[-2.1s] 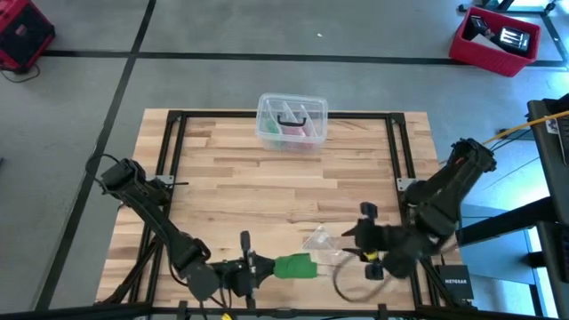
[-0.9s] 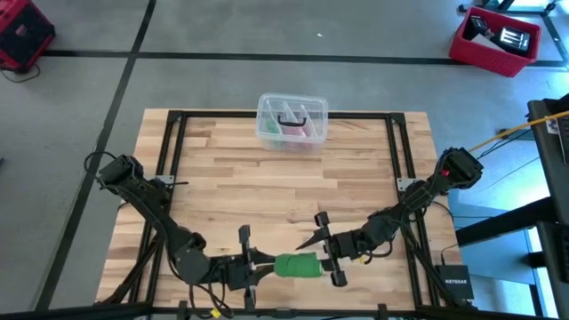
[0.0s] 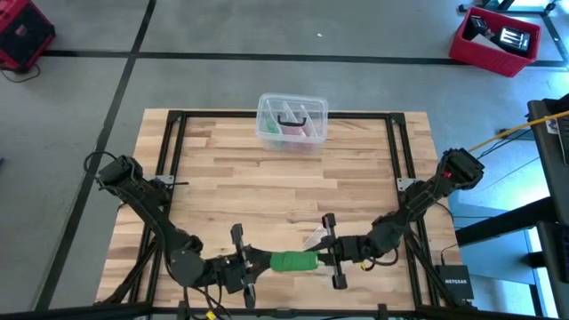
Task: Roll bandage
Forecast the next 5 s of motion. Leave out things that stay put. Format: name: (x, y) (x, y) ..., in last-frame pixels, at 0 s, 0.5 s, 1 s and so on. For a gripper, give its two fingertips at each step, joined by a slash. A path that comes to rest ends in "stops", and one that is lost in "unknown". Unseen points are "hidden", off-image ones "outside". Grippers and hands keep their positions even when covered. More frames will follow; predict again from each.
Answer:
green bandage: (294, 261) (299, 240) (298, 238) (299, 239) (299, 236) (299, 233) (299, 231) (299, 229) (300, 228) stops
robot's left gripper: (282, 256)/(282, 257) (287, 233)/(287, 234) (286, 227)/(287, 229) (290, 232)/(290, 233) (288, 233)/(288, 234) (289, 235)/(289, 236) (293, 236)/(294, 237) (294, 235)/(295, 236) (290, 236)/(292, 238) (279, 245)/(281, 251) (296, 233)/(298, 238)
robot's right gripper: (301, 255)/(301, 255) (302, 255)/(302, 255) (302, 257)/(302, 256) (300, 254)/(300, 253) (300, 254)/(300, 253) (293, 236)/(293, 235) (296, 226)/(297, 225) stops

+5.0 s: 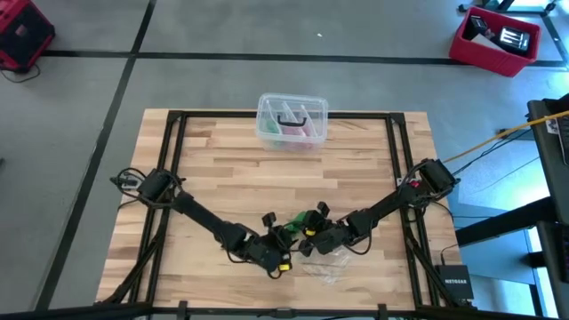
robot's left gripper: (296, 233)/(298, 238) (286, 225)/(289, 230) (288, 225)/(291, 231) (285, 216)/(288, 221) (286, 218)/(289, 223) (287, 218)/(289, 223) (288, 218)/(290, 224) (288, 218)/(290, 224) (288, 219)/(290, 224) (291, 209)/(294, 214) (291, 209)/(294, 214)
robot's right gripper: (295, 223)/(295, 222) (295, 223)/(295, 223) (295, 224)/(296, 223) (295, 223)/(296, 223) (291, 229)/(294, 221) (301, 222)/(304, 211) (300, 239)/(300, 227) (300, 223)/(302, 212) stops

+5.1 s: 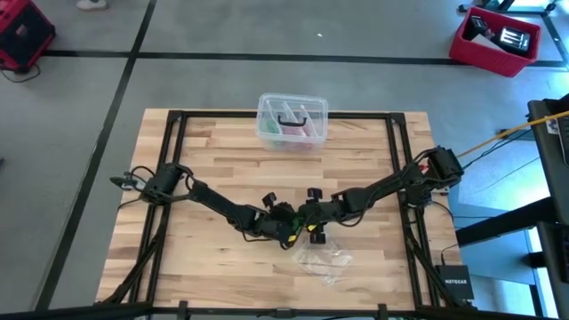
green bandage: (300, 223) (300, 223) (300, 223) (303, 226) (305, 228) (306, 230) stops
robot's left gripper: (292, 210)/(294, 215) (293, 213)/(295, 218) (293, 213)/(295, 218) (298, 215)/(300, 220) (305, 212)/(307, 217) (302, 221)/(303, 226) (297, 224)/(298, 230) (303, 230)/(304, 236) (298, 232)/(299, 238) (288, 231)/(290, 237) (285, 238)/(286, 244)
robot's right gripper: (302, 226)/(302, 215) (304, 214)/(305, 203) (302, 211)/(304, 201) (309, 218)/(310, 208) (310, 219)/(312, 209) (310, 220)/(312, 209) (310, 219)/(312, 209) (310, 219)/(312, 208) (310, 219)/(312, 208) (309, 219)/(311, 209) (307, 224)/(309, 207)

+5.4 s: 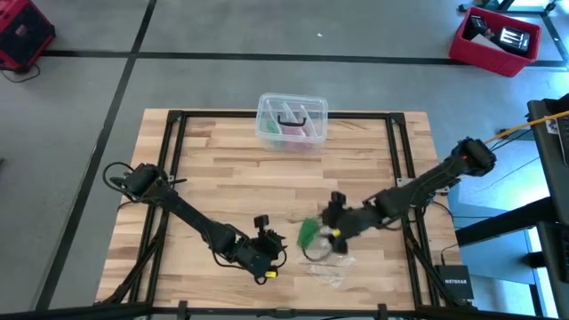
clear plastic wrapper: (326, 258) (325, 256) (323, 250) (321, 245) (321, 242) (320, 240) (320, 237) (320, 238) (320, 238) (314, 241) (309, 243)
robot's left gripper: (285, 238)/(286, 244) (287, 238)/(288, 245) (287, 238)/(289, 244) (299, 242)/(300, 248) (300, 239)/(301, 246) (297, 232)/(298, 239) (298, 237)/(299, 243) (301, 241)/(301, 247) (301, 239)/(302, 245) (302, 244)/(303, 251) (293, 244)/(294, 250)
robot's right gripper: (317, 233)/(318, 215) (329, 268)/(328, 249) (325, 256)/(325, 254) (325, 251)/(325, 251) (323, 240)/(323, 240) (319, 238)/(319, 238) (322, 243)/(322, 243) (322, 243)/(322, 243) (322, 243)/(322, 243) (313, 242)/(313, 242) (312, 247)/(312, 246)

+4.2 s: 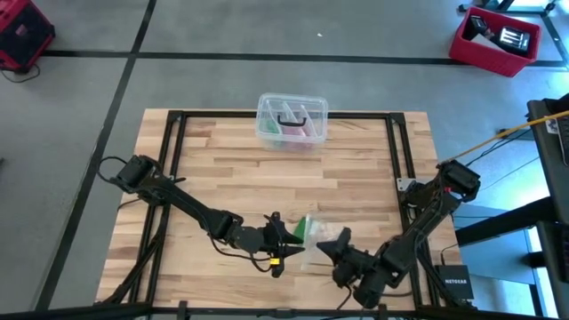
clear plastic wrapper: (318, 241) (311, 242) (307, 244) (305, 246) (305, 246) (306, 245) (326, 262) (326, 269) (327, 275) (331, 287) (334, 295)
robot's left gripper: (304, 242)/(304, 249) (299, 244)/(300, 250) (291, 244)/(292, 251) (292, 241)/(293, 247) (291, 241)/(292, 248) (290, 241)/(292, 247) (291, 239)/(293, 245) (297, 245)/(298, 252) (296, 248)/(297, 254) (300, 254)/(299, 261) (306, 270)/(304, 278)
robot's right gripper: (318, 243)/(318, 243) (312, 245)/(312, 244) (312, 248)/(312, 247) (312, 248)/(312, 247) (312, 248)/(312, 248) (312, 247)/(312, 247) (330, 258)/(330, 258) (331, 267)/(331, 267) (331, 268)/(331, 267) (340, 289)/(340, 289) (332, 284)/(332, 283)

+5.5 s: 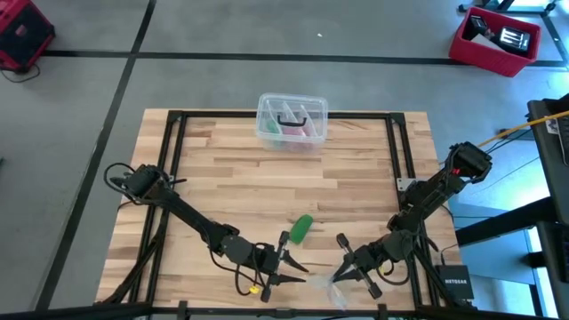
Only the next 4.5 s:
clear plastic wrapper: (328, 289) (326, 286) (325, 279) (312, 250) (299, 220) (297, 216) (287, 218) (283, 214) (291, 208) (298, 202)
robot's left gripper: (308, 273)/(306, 281) (310, 270)/(308, 278) (312, 266)/(312, 269) (298, 256)/(298, 256) (276, 221)/(276, 221) (277, 221)/(277, 221) (275, 224)/(275, 224) stops
robot's right gripper: (330, 281)/(329, 280) (327, 278)/(327, 278) (324, 272)/(323, 271) (331, 271)/(326, 261) (319, 264)/(315, 247) (280, 247)/(276, 238) (279, 225)/(273, 217) (291, 233)/(286, 223) (276, 246)/(271, 236) (280, 236)/(274, 227)

